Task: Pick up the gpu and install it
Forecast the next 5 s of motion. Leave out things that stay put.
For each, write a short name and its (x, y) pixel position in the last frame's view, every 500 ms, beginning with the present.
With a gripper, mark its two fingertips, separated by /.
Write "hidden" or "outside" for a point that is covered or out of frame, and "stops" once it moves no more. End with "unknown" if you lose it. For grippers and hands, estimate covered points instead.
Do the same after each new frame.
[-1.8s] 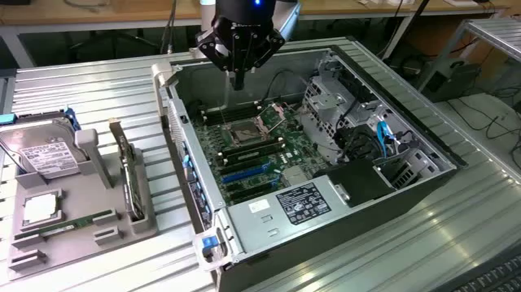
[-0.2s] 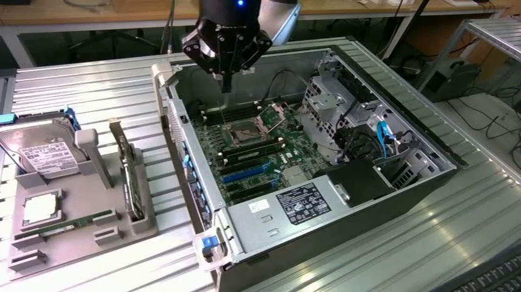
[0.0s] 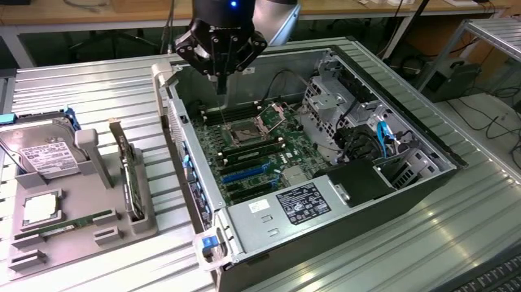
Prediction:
gripper: (270, 88)/(269, 88) (258, 91)/(258, 91) (249, 96)/(248, 96) (236, 103)/(235, 103) (225, 109)/(225, 110) (209, 115)/(208, 115) (193, 121)/(192, 121) (173, 128)/(173, 128) (171, 128)/(170, 129) (171, 129)/(170, 129) (175, 128)/(166, 129)

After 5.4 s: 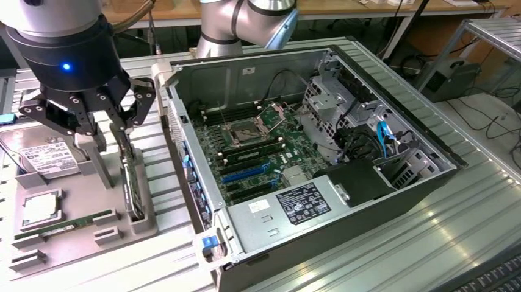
gripper: (180, 129)/(162, 130) (178, 130)/(161, 132) (176, 133)/(158, 134) (176, 136)/(159, 138) (177, 138)/(161, 140) (179, 142)/(162, 143) (178, 146)/(162, 147) (178, 150)/(162, 152) (179, 154)/(163, 155) (180, 157)/(164, 159) (181, 159)/(166, 161)

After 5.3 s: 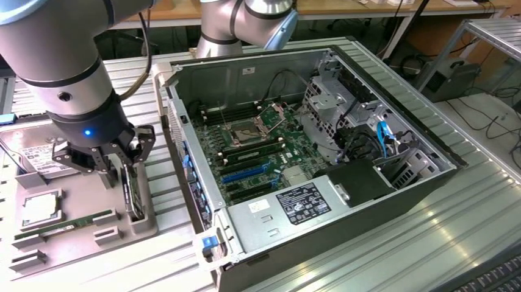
graphics card: (129, 175) (129, 175) (129, 175) (129, 175) (128, 175) (129, 175) (130, 175) (131, 174) (131, 173) (129, 165) (128, 157)
gripper: (182, 161)/(167, 163) (183, 164)/(168, 166) (183, 166)/(168, 168) (183, 167)/(169, 169) (181, 167)/(172, 168) (183, 167)/(174, 168) (185, 167)/(176, 168) (185, 166)/(176, 168) (184, 164)/(175, 165) (183, 158)/(174, 160) (182, 149)/(172, 151)

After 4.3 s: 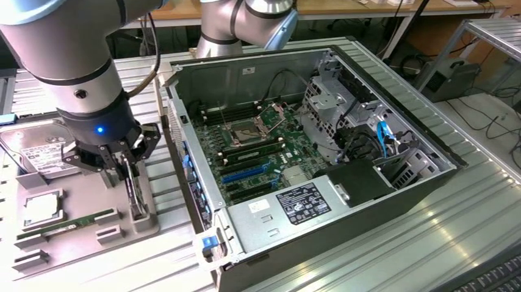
graphics card: (130, 169) (128, 161) (127, 152) (130, 143) (136, 132) (146, 122) (157, 113) (171, 108) (185, 104) (200, 100) (216, 99)
gripper: (184, 161)/(174, 163) (182, 153)/(173, 155) (182, 144)/(172, 146) (186, 133)/(176, 135) (193, 124)/(183, 126) (201, 116)/(191, 117) (212, 106)/(201, 107) (226, 94)/(214, 95) (240, 86)/(228, 87) (255, 85)/(244, 86) (269, 86)/(258, 87)

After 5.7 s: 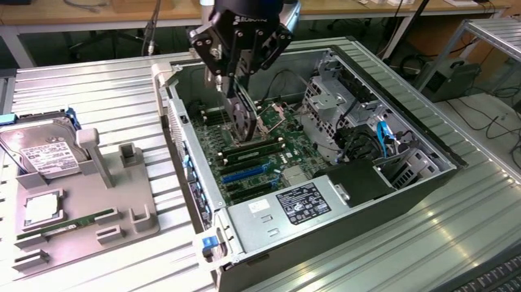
graphics card: (238, 98) (250, 98) (263, 97) (276, 97) stops
gripper: (290, 89)/(280, 89) (304, 91)/(295, 92) (317, 94)/(308, 94) (330, 96)/(322, 97) (334, 97)/(325, 97) stops

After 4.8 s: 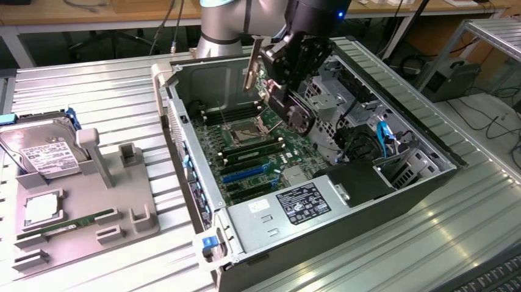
graphics card: (279, 98) (279, 99) (279, 99) (279, 100) (279, 101) (278, 102) (278, 103) (277, 104) (276, 105) stops
gripper: (334, 97)/(327, 99) (335, 97)/(328, 99) (336, 96)/(330, 99) (336, 96)/(331, 100) (336, 97)/(331, 102) (334, 100)/(331, 104) (333, 101)/(331, 107) (332, 103)/(331, 108) (331, 104)/(331, 110) stops

